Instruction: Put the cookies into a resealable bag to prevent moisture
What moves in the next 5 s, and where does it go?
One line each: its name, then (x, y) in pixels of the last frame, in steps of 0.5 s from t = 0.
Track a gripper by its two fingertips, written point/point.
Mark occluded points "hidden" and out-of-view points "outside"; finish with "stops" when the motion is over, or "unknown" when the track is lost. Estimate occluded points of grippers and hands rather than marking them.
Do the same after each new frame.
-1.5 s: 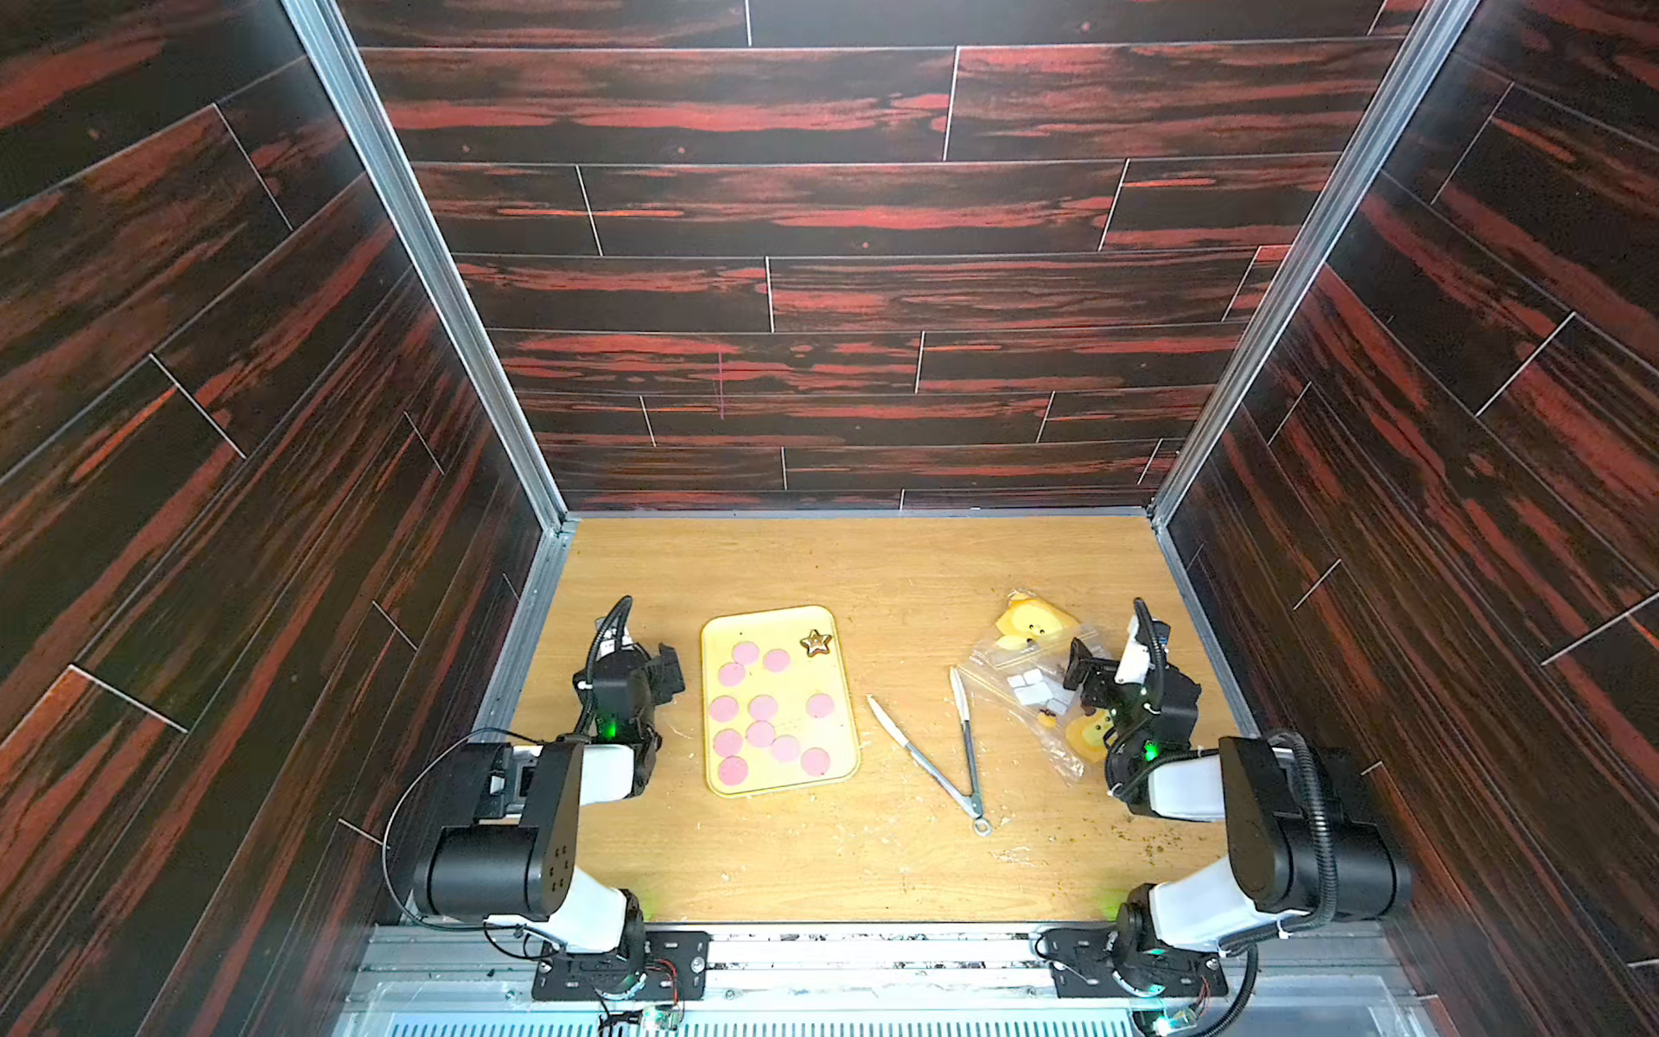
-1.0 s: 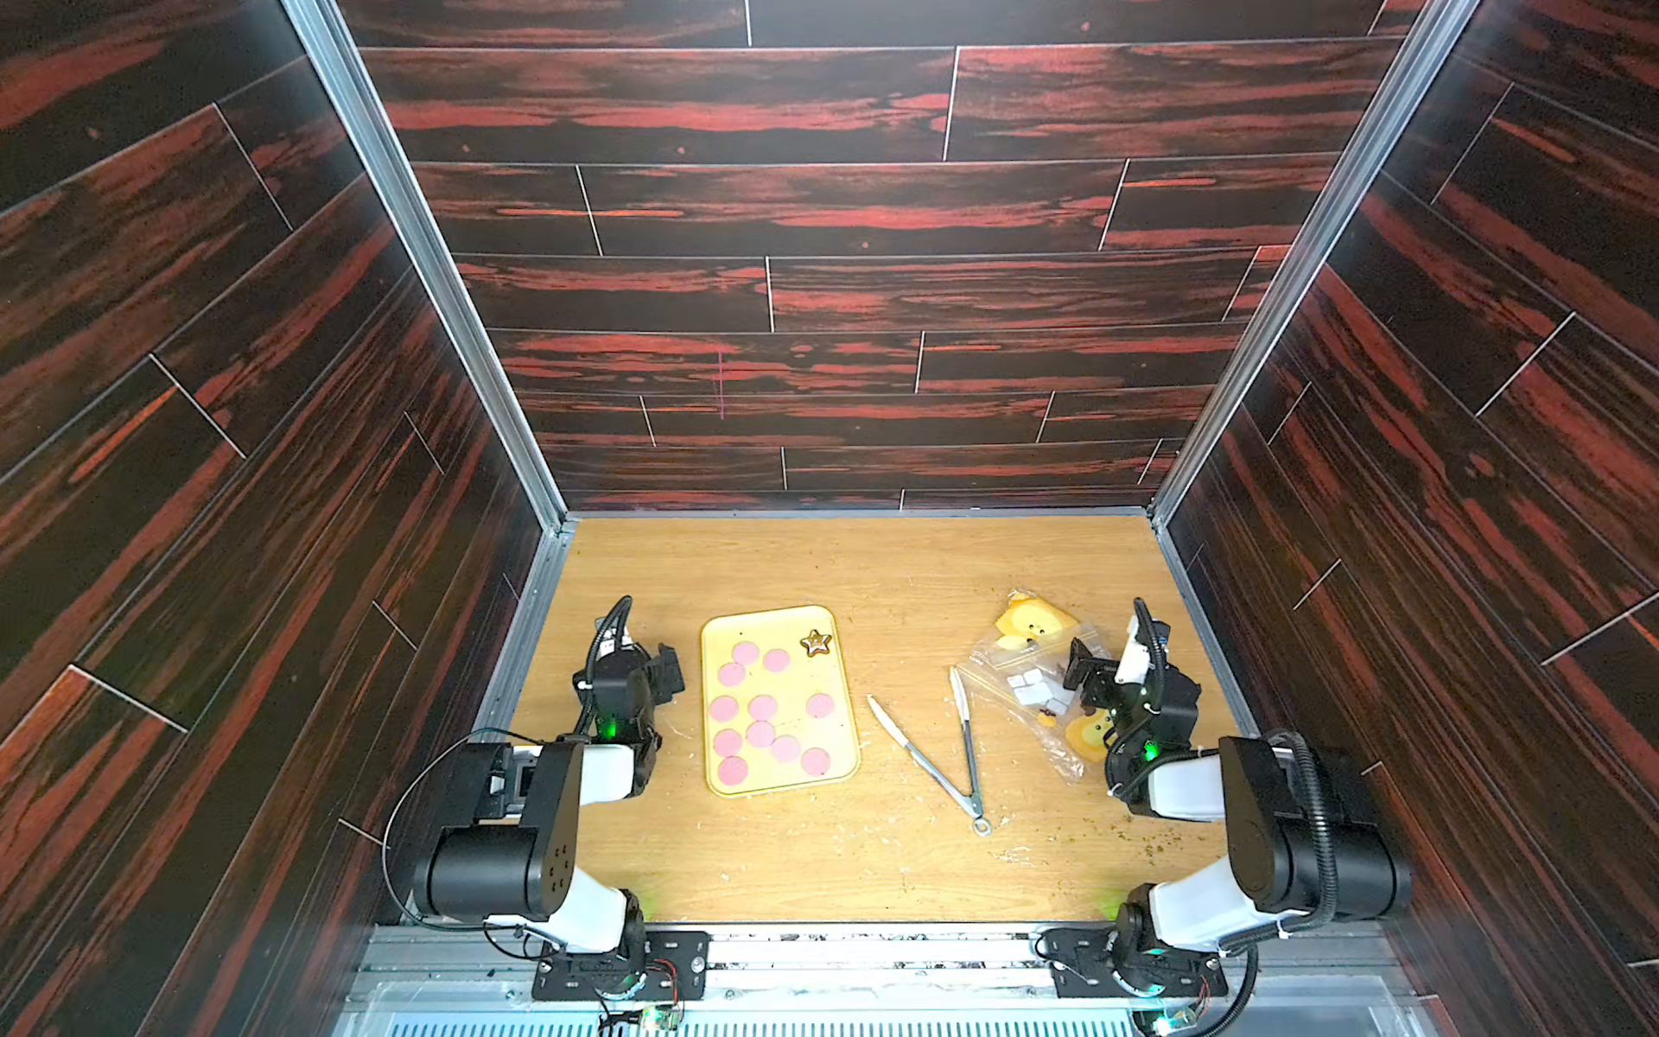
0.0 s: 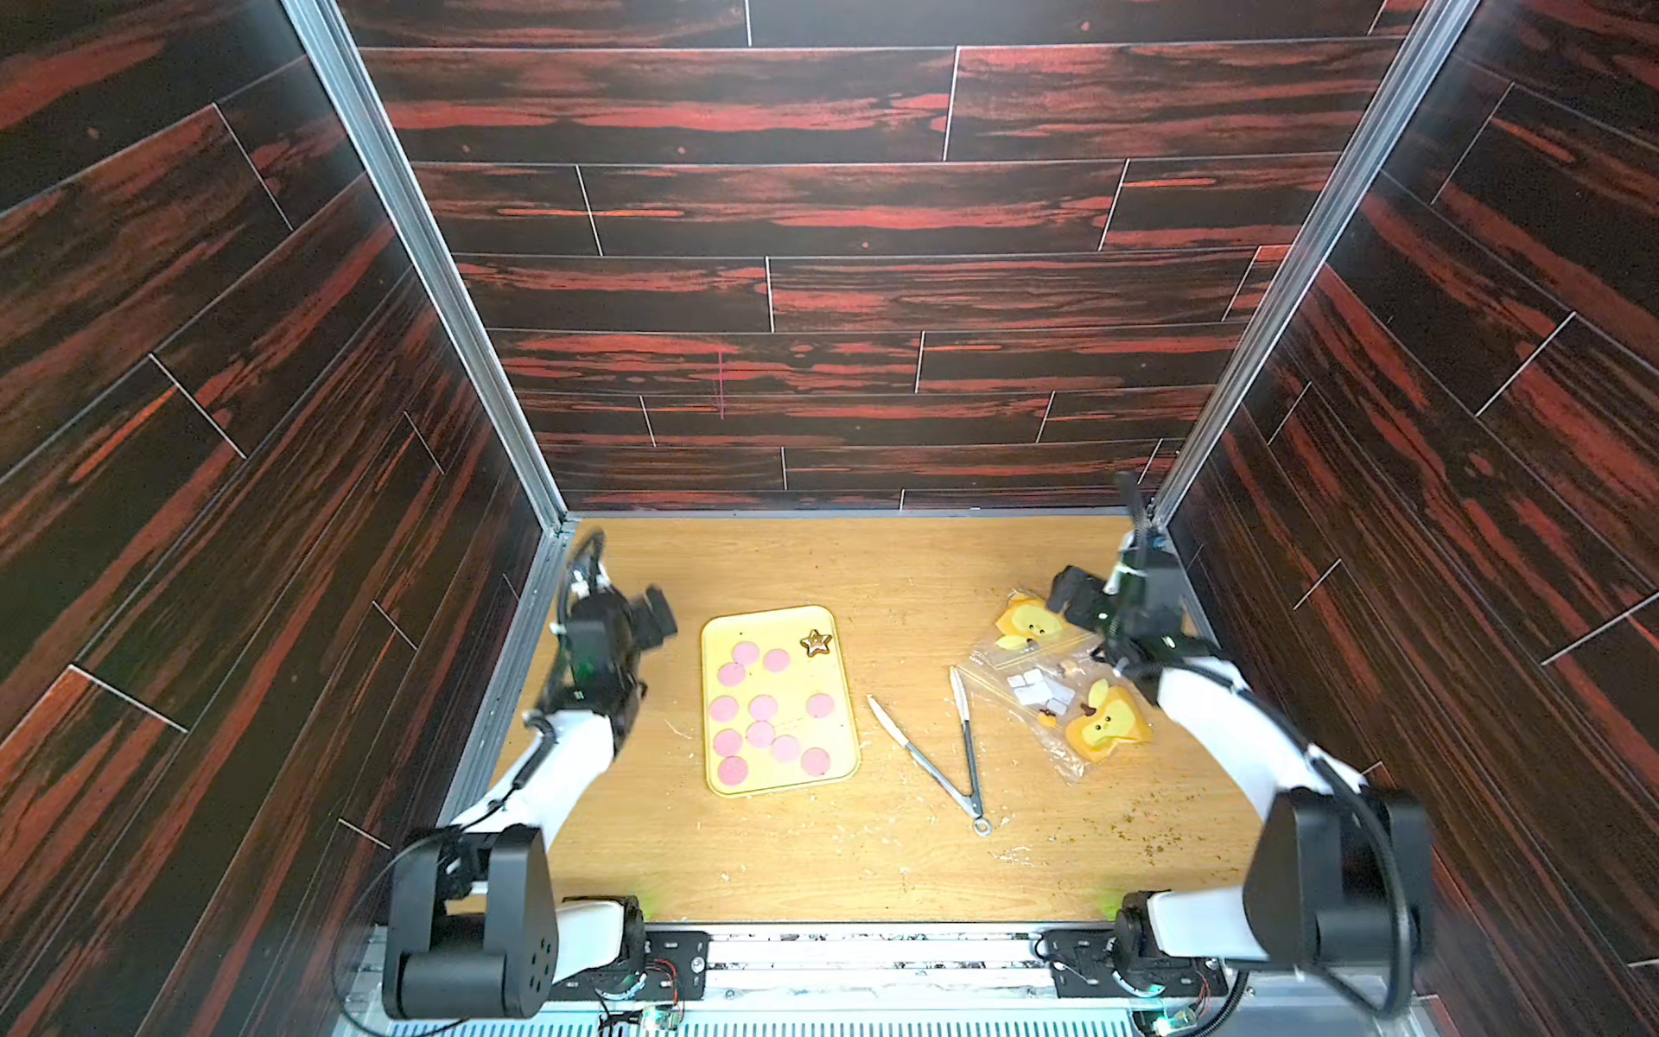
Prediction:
clear resealable bag with yellow print: (1063, 705) (1064, 705) (1065, 705) (1051, 688) (1015, 647) (915, 607) (853, 599) (850, 606) stops
robot's left gripper: (590, 612)/(652, 592) (702, 637)/(745, 614) (732, 636)/(771, 614) (733, 642)/(772, 619) (729, 644)/(770, 619) (736, 617)/(780, 603) (824, 629)/(851, 626) (837, 618)/(851, 616) stops
robot's right gripper: (1060, 579)/(1117, 603) (1042, 627)/(1088, 662) (1034, 640)/(1071, 668) (1051, 660)/(1057, 665) (1027, 621)/(1027, 621) (864, 562)/(864, 562) (847, 581)/(847, 581) (845, 597)/(845, 597) (845, 597)/(845, 597) (852, 600)/(857, 600) (856, 623)/(866, 622)

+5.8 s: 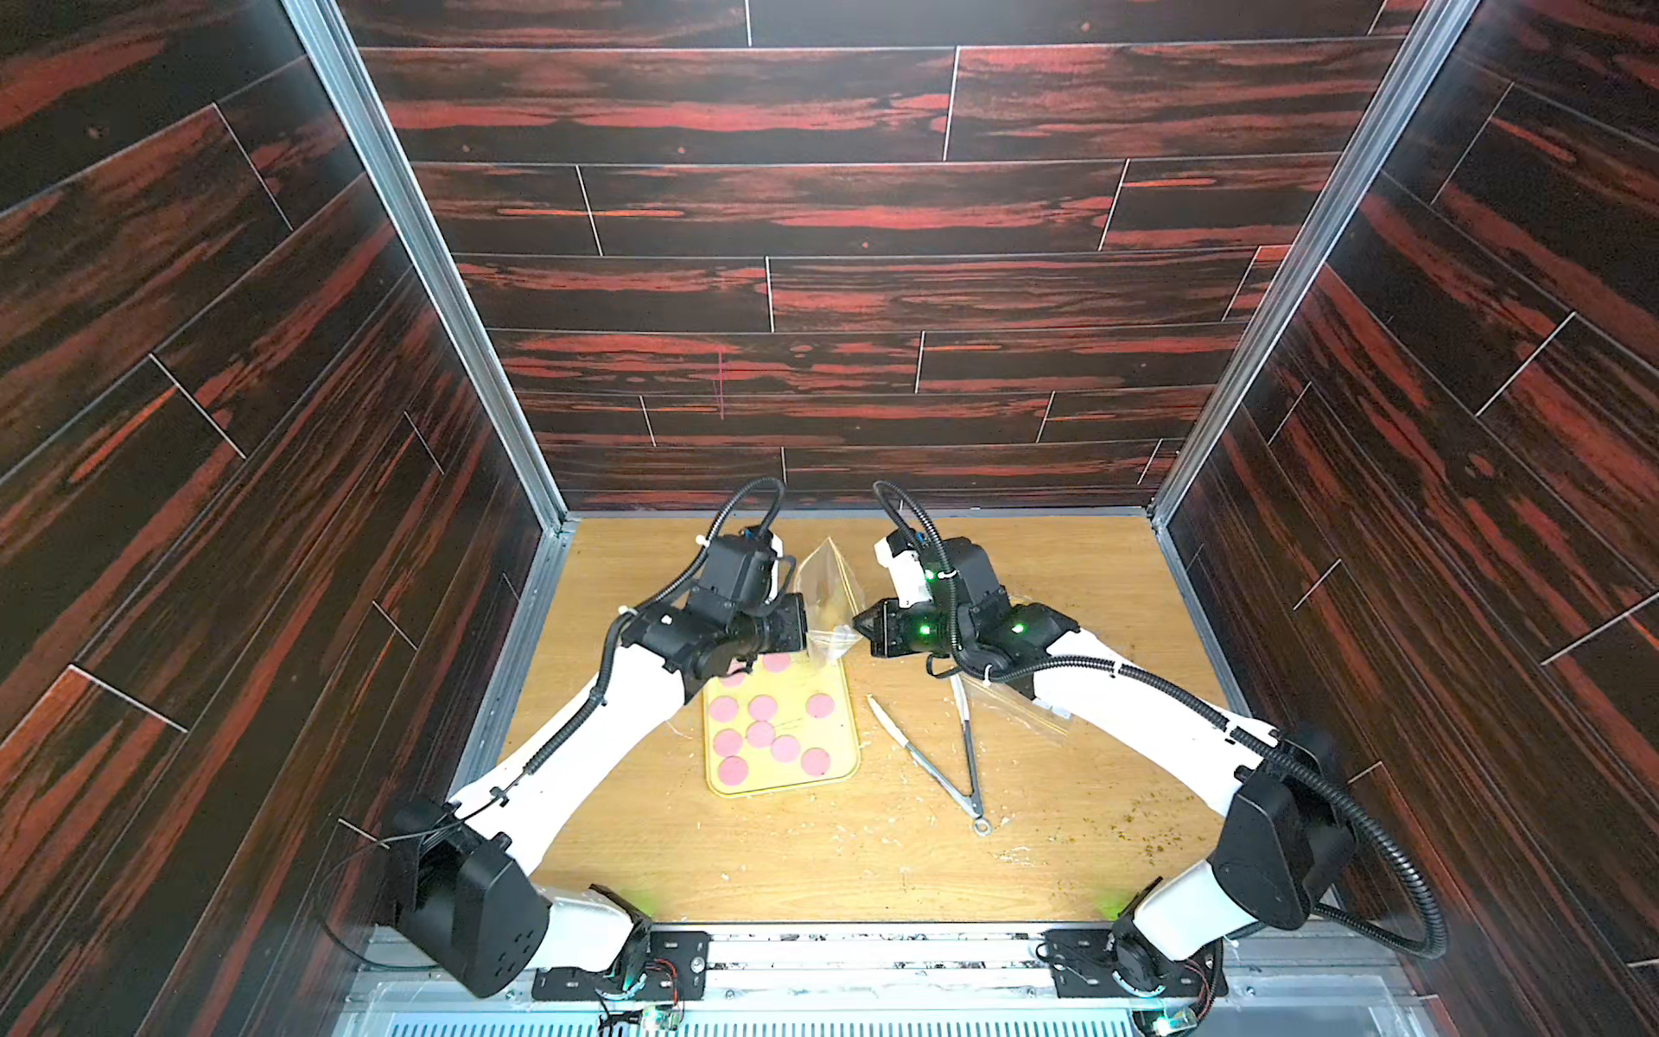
clear resealable bag with yellow print: (829, 607) (838, 617) (845, 623) (839, 618) (822, 622) (788, 643) (725, 693) (681, 722) (673, 727) (681, 725) (688, 724)
robot's left gripper: (796, 618)/(798, 618) (791, 601)/(817, 599) (809, 598)/(825, 597) (811, 626)/(811, 626) (815, 623)/(815, 623) (763, 620)/(763, 620) (675, 658)/(675, 658) (656, 705)/(656, 705) (679, 701)/(679, 701) (693, 698)/(693, 698) (701, 699)/(701, 699)
robot's right gripper: (857, 621)/(857, 621) (849, 628)/(849, 628) (853, 626)/(853, 626) (880, 616)/(880, 616) (831, 615)/(849, 612) (835, 619)/(843, 617) (753, 655)/(766, 649) (728, 684)/(747, 673) (796, 703)/(831, 673) (911, 783)/(964, 759) (924, 791)/(979, 774)

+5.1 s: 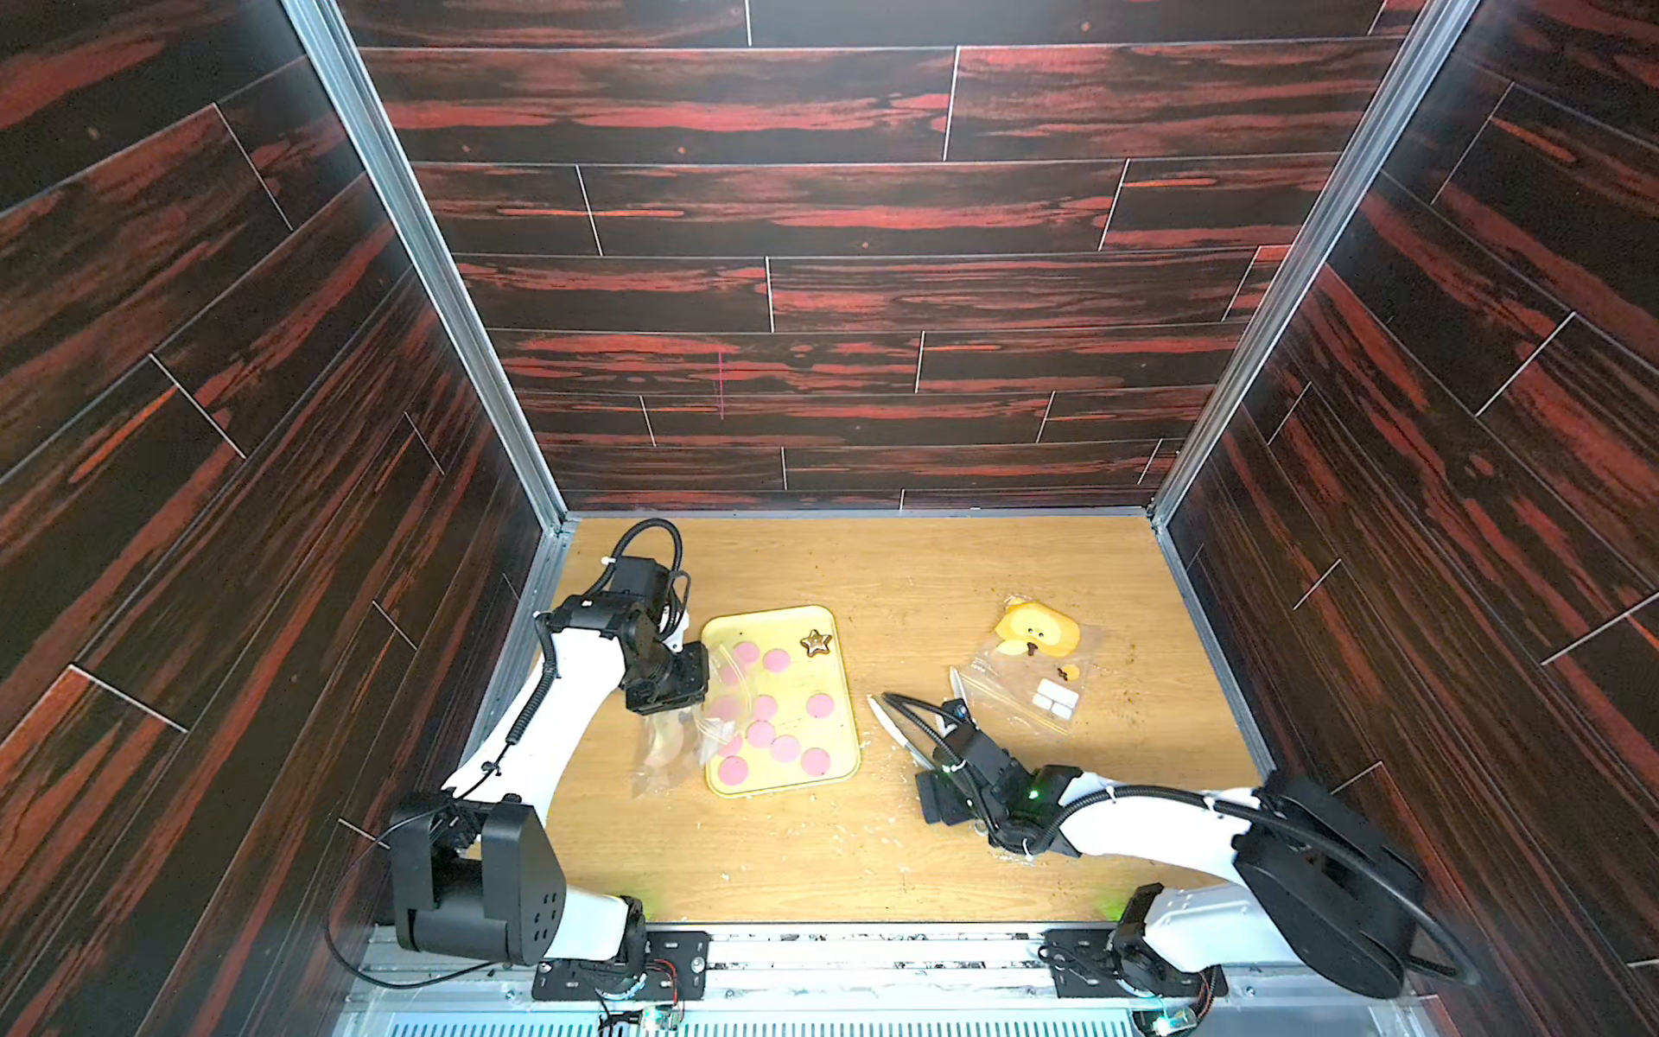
metal tongs with white tips: (946, 754) (940, 750) (949, 751) (931, 729) (911, 722) (892, 719) (879, 717) (879, 714) (879, 707) (867, 696) (833, 690)
pink round cookie: (819, 705) (819, 705) (819, 705) (819, 705) (819, 705) (819, 705) (820, 704) (821, 701) (820, 694) (796, 677) (753, 673)
robot's right gripper: (921, 785)/(975, 770) (913, 759)/(958, 746) (930, 765)/(966, 750) (916, 737)/(947, 716) (894, 742)/(914, 712) (882, 735)/(899, 706) (881, 736)/(895, 708) (883, 731)/(895, 708) (883, 728)/(894, 707) (874, 714)/(886, 694) (836, 711)/(846, 690)

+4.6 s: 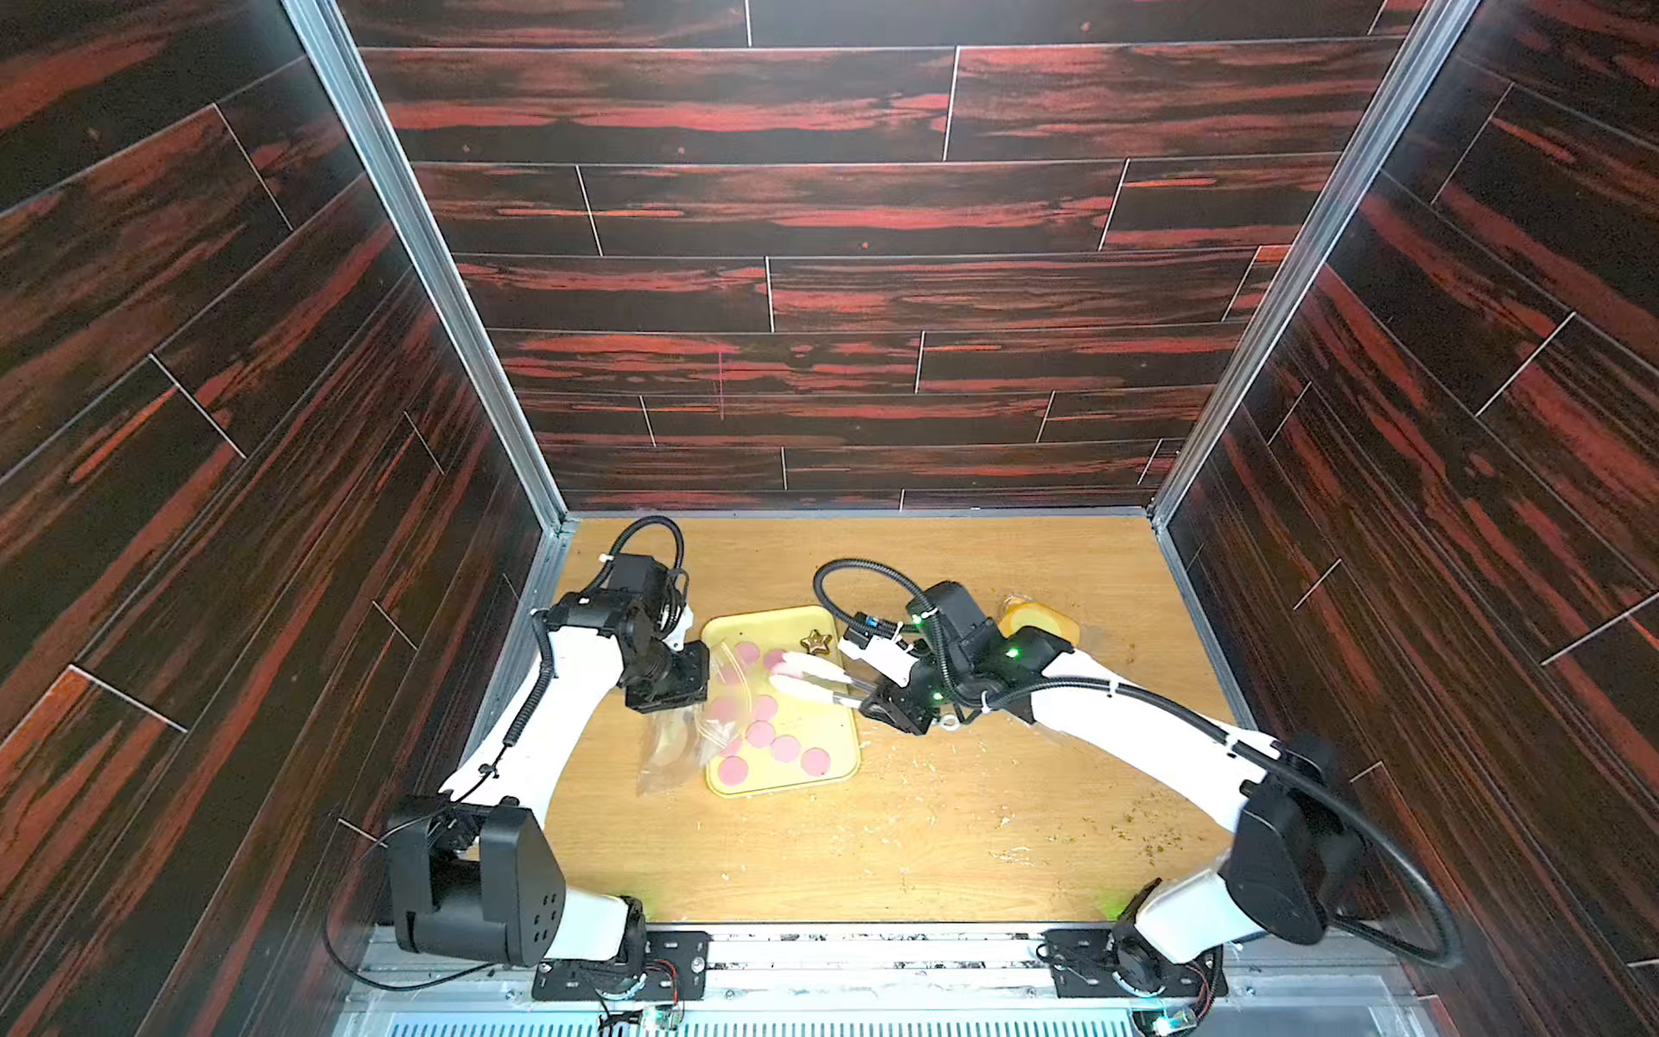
metal tongs with white tips: (863, 692) (824, 690) (820, 694) (874, 675) (844, 656) (836, 660) (832, 666) (846, 676) (850, 668) (814, 687) (828, 671)
pink round cookie: (788, 671) (740, 678) (692, 734) stops
pink round cookie: (775, 658) (775, 658) (775, 658) (775, 658) (775, 658) (775, 657) (777, 655) (787, 660) (774, 646) (724, 698) (711, 724)
robot's right gripper: (863, 711)/(875, 690) (828, 711)/(837, 690) (820, 713)/(831, 688) (875, 696)/(891, 672) (838, 671)/(853, 648) (836, 680)/(850, 657) (834, 681)/(845, 661) (848, 690)/(859, 671) (849, 685)/(860, 664) (815, 706)/(825, 679) (866, 678)/(881, 653)

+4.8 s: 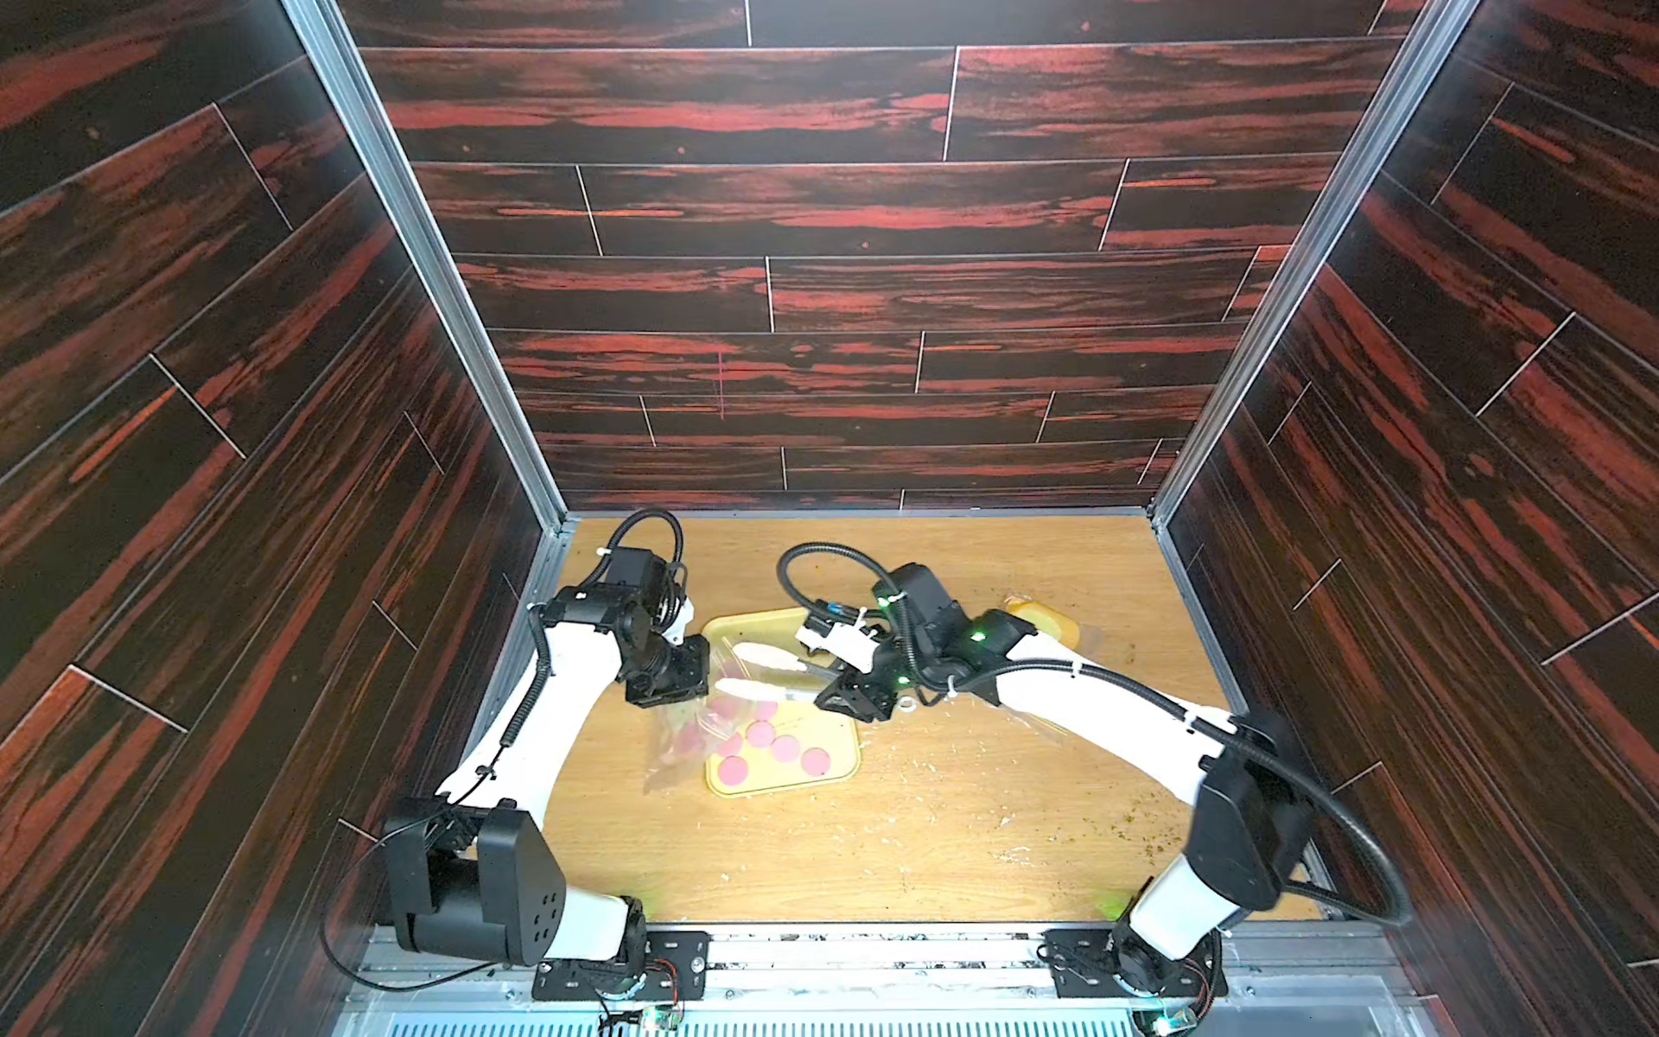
metal tongs with white tips: (817, 684) (840, 656) (829, 651) (812, 651) (807, 652) (812, 658) (820, 670) (821, 678) (836, 677) (853, 671) (814, 667)
pink round cookie: (747, 651) (747, 651) (747, 651) (747, 649) (748, 644) (755, 644) (751, 652) (736, 666) (720, 708) (710, 716) (708, 716)
robot's right gripper: (819, 702)/(830, 674) (859, 670)/(873, 646) (827, 663)/(839, 640) (813, 668)/(824, 645) (807, 664)/(817, 643) (818, 674)/(827, 655) (845, 670)/(855, 649) (822, 704)/(830, 679) (836, 699)/(848, 669) (845, 688)/(858, 662) (804, 680)/(814, 654)

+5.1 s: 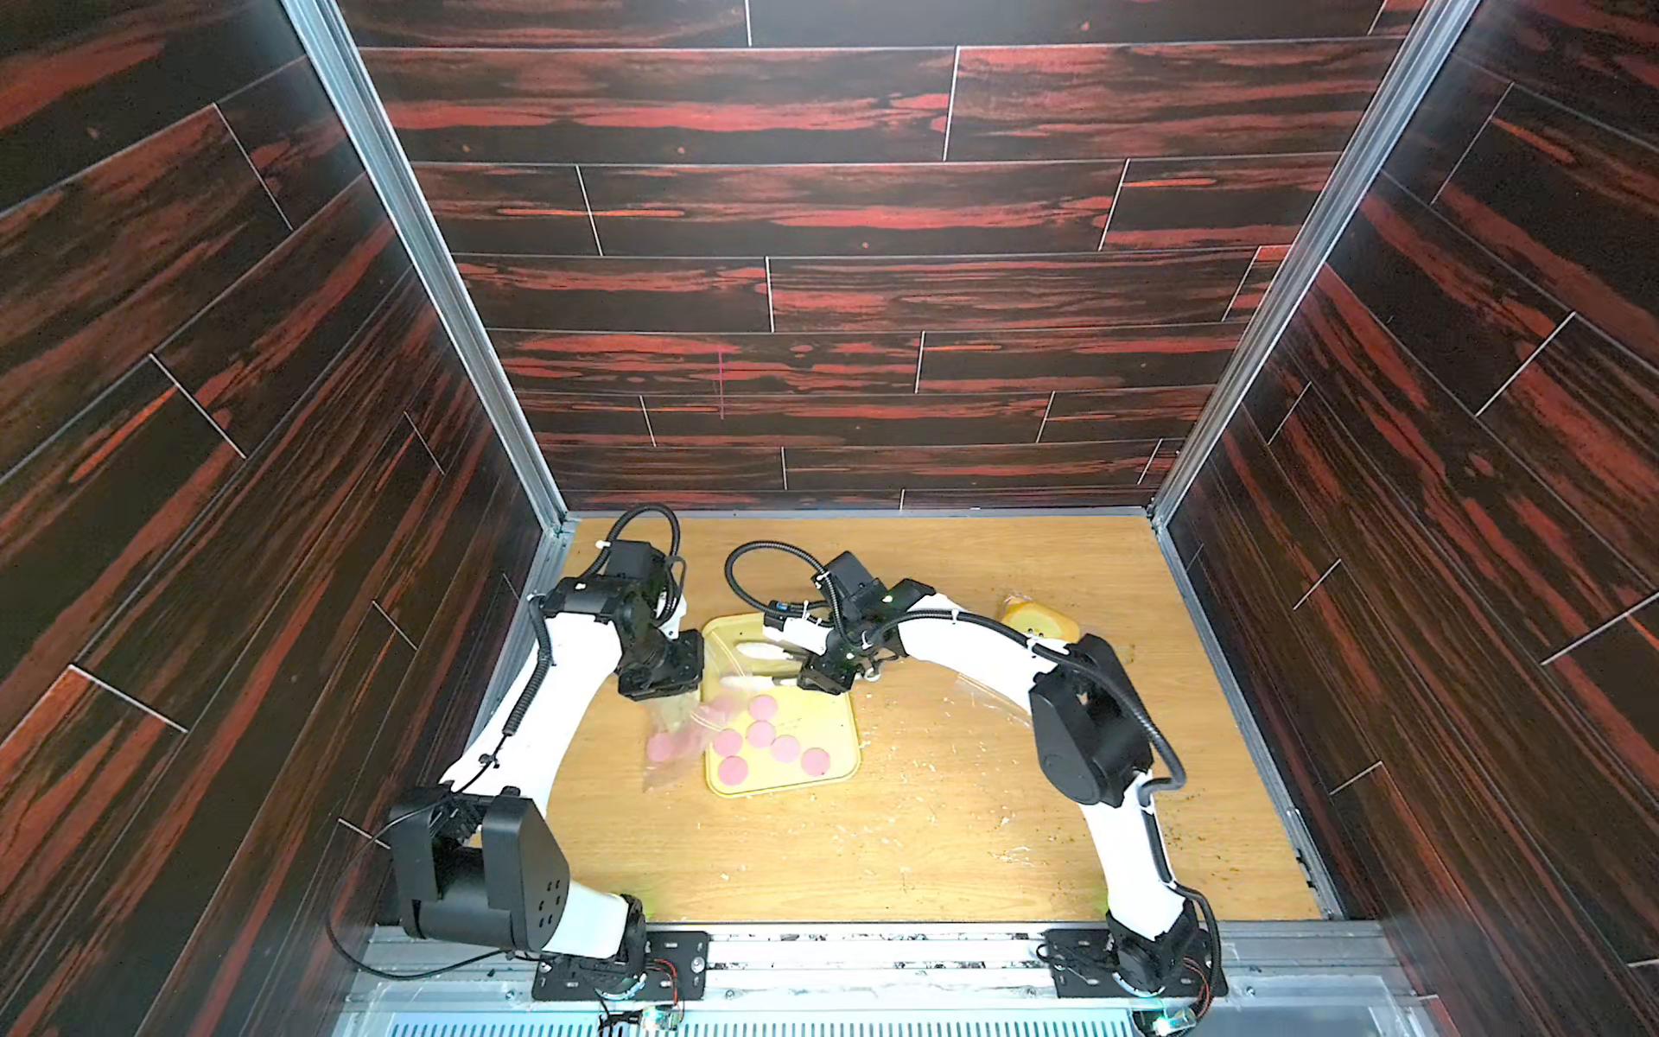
metal tongs with white tips: (806, 666) (801, 666) (796, 666) (824, 663) (852, 660) (822, 677) (817, 679) (855, 701) (845, 708) (822, 697) (814, 695)
pink round cookie: (731, 671) (731, 671) (734, 666) (758, 652) (783, 638) (739, 653) (718, 705) stops
robot's right gripper: (802, 684)/(812, 659) (799, 684)/(809, 659) (800, 686)/(809, 663) (810, 690)/(819, 670) (857, 675)/(869, 655) (829, 692)/(838, 668) (821, 695)/(832, 666) (862, 719)/(874, 692) (855, 725)/(865, 698) (828, 711)/(837, 684) (817, 711)/(825, 685)

